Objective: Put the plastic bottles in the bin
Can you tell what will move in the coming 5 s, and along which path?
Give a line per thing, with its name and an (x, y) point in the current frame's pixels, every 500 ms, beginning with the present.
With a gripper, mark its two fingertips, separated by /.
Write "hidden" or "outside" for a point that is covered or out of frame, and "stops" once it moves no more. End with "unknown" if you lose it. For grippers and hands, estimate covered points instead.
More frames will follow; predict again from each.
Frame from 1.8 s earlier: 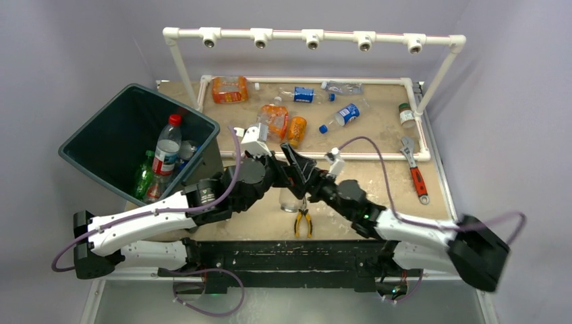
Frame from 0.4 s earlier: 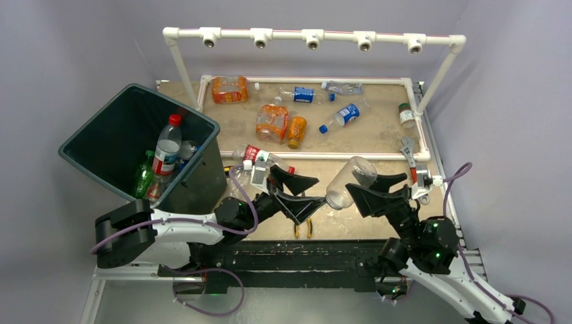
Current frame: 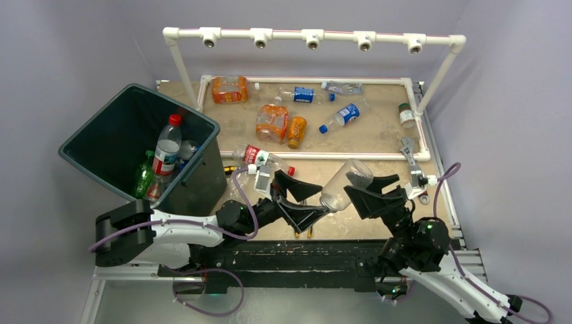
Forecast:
clear jar with silver lid: (346, 185) (345, 186) (345, 186) (345, 186) (340, 167) (329, 126) (248, 98) (165, 99) (157, 115) (157, 121) hidden
robot's left gripper: (323, 187)/(328, 208) (329, 193)/(333, 215) (332, 199)/(333, 211) (331, 198)/(333, 211) (338, 189)/(342, 202) (338, 154)/(349, 168) (220, 107)/(239, 106) (163, 126)/(183, 119) (148, 141)/(168, 134) (149, 144)/(183, 135) (177, 120)/(220, 113)
robot's right gripper: (346, 185)/(347, 173) (346, 187)/(343, 174) (348, 188)/(344, 174) (346, 191)/(343, 174) (354, 189)/(355, 171) (369, 198)/(373, 172) (360, 199)/(365, 174) (351, 199)/(358, 176) (343, 198)/(351, 177) (340, 195)/(348, 175) (338, 196)/(346, 176)

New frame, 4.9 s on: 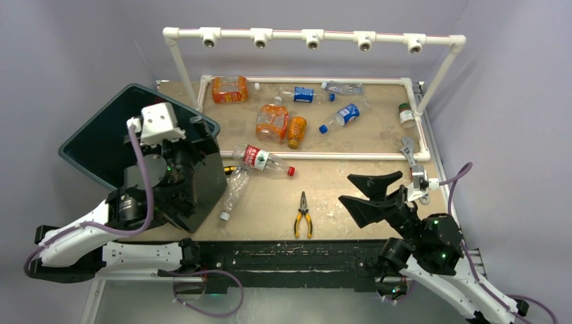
clear bottle with red label: (264, 161) (264, 161) (264, 161) (264, 161) (264, 161) (263, 160) (263, 160) (268, 161) (281, 158) (307, 148) (307, 156)
robot's left gripper: (164, 129)/(205, 119) (277, 121)/(311, 136) (268, 148)/(300, 158) (269, 165)/(298, 174) (267, 167)/(294, 174) (263, 170)/(290, 176) (264, 170)/(291, 177) (267, 172)/(294, 179) (274, 160)/(302, 168) (285, 152)/(310, 162) (299, 152)/(325, 164)
robot's right gripper: (340, 195)/(348, 175) (314, 195)/(328, 185) (301, 198)/(319, 195) (286, 174)/(305, 172) (276, 166)/(295, 160) (269, 167)/(285, 160) (268, 170)/(281, 163) (271, 177)/(280, 171) (291, 182)/(300, 178) (313, 183)/(320, 176) (314, 191)/(319, 183)

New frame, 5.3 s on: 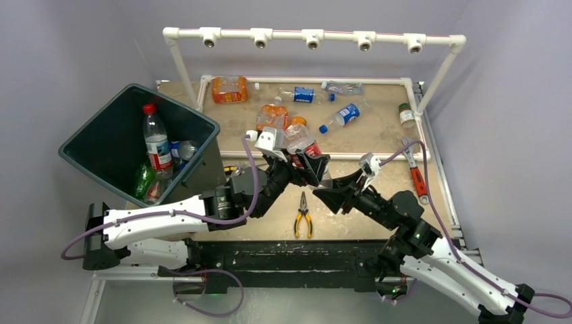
clear bottle with red label: (307, 156) (303, 158) (298, 158) (293, 156) (295, 156) (296, 156) (296, 157) (311, 146) (321, 143) (311, 158) (308, 166)
robot's left gripper: (303, 148)/(328, 155) (307, 150)/(318, 152) (284, 141)/(287, 141) (285, 143)/(284, 142) (289, 144)/(289, 144) (291, 145)/(291, 145) (291, 145)/(291, 145) (287, 145)/(290, 146) (244, 77)/(278, 79) (316, 147)/(323, 184) (327, 156)/(326, 192)
robot's right gripper: (314, 190)/(319, 182) (311, 194)/(323, 178) (354, 189)/(357, 165) (346, 176)/(346, 157) (343, 177)/(342, 158) (337, 175)/(336, 162) (332, 175)/(330, 163) (336, 171)/(336, 166) (349, 143)/(356, 140) (347, 161)/(356, 156) (338, 174)/(344, 167)

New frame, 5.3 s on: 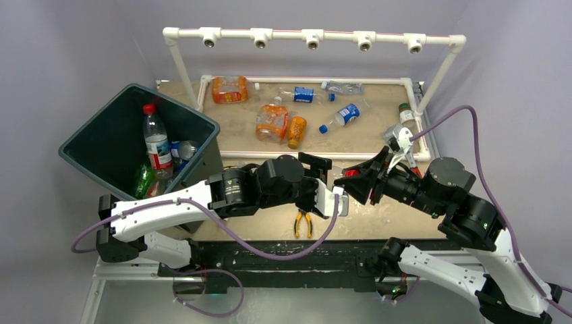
clear bottle with red label: (307, 172) (309, 171) (312, 171) (256, 120) (193, 66) (154, 66) (144, 124) (149, 182) stops
robot's left gripper: (327, 162)/(325, 191) (328, 161)/(328, 189) (325, 165)/(326, 180) (310, 144)/(316, 160) (186, 59)/(208, 60) (155, 54)/(172, 51) (107, 100)/(138, 85) (126, 76)/(162, 58) (266, 118)/(300, 125) (273, 152)/(302, 159) (255, 166)/(284, 172)
robot's right gripper: (335, 178)/(341, 170) (338, 177)/(343, 169) (340, 176)/(346, 168) (353, 189)/(368, 160) (329, 188)/(344, 165) (323, 189)/(336, 166) (327, 197)/(337, 173) (310, 189)/(324, 172) (307, 173)/(329, 174) (343, 128)/(361, 144) (342, 110)/(357, 126)

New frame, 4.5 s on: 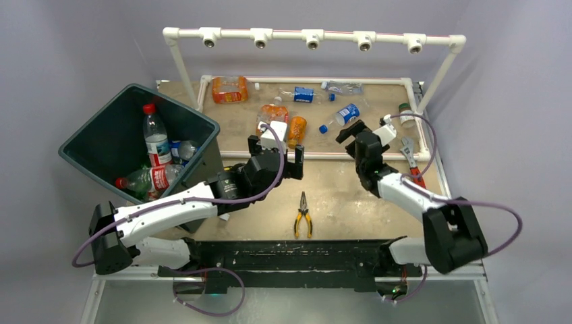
large Pepsi bottle with blue cap: (345, 115) (345, 115) (345, 115) (346, 117) (342, 127) (342, 144) (352, 161) (349, 167) (346, 168) (347, 168) (345, 155)
robot's left gripper: (272, 150)/(302, 157) (257, 165)/(286, 171) (238, 166)/(267, 166) (237, 166)/(266, 166) (236, 167)/(265, 165) (266, 168)/(288, 172) (323, 196)/(333, 212) (330, 195)/(339, 213) (333, 199)/(339, 211) (337, 205)/(340, 210) (329, 195)/(333, 201)
robot's right gripper: (342, 131)/(360, 146) (342, 111)/(357, 127) (339, 106)/(353, 121) (341, 108)/(349, 118) (344, 116)/(350, 123) (335, 144)/(340, 145) (347, 161)/(350, 158) (345, 164)/(346, 161) (344, 165)/(345, 162) (344, 165)/(345, 162) (339, 166)/(344, 158)

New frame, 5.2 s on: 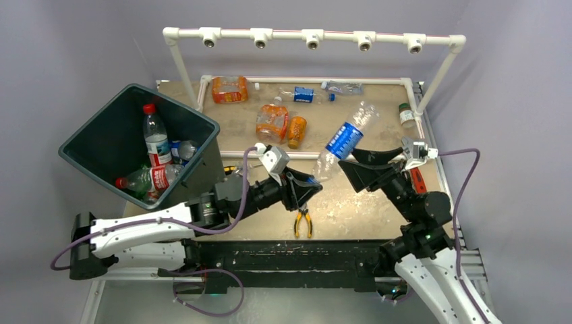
large Pepsi bottle with blue cap: (343, 143) (314, 113) (321, 128) (326, 182) (326, 202) (327, 190) (330, 190) (332, 192) (330, 196) (349, 185) (342, 183)
robot's left gripper: (315, 177)/(321, 184) (286, 150)/(294, 158) (278, 141)/(282, 152) (291, 177)/(287, 186) (289, 185)/(284, 195) (287, 174)/(281, 184) (294, 173)/(288, 183) (300, 170)/(294, 181) (301, 171)/(294, 185) (282, 131)/(293, 172) (313, 140)/(328, 163)
robot's right gripper: (341, 159)/(351, 149) (350, 157)/(368, 143) (369, 142)/(391, 127) (348, 165)/(369, 144) (331, 199)/(343, 173) (321, 197)/(332, 176) (317, 198)/(325, 178) (317, 203)/(321, 181) (316, 201)/(319, 189) (337, 187)/(342, 172) (334, 184)/(338, 172)

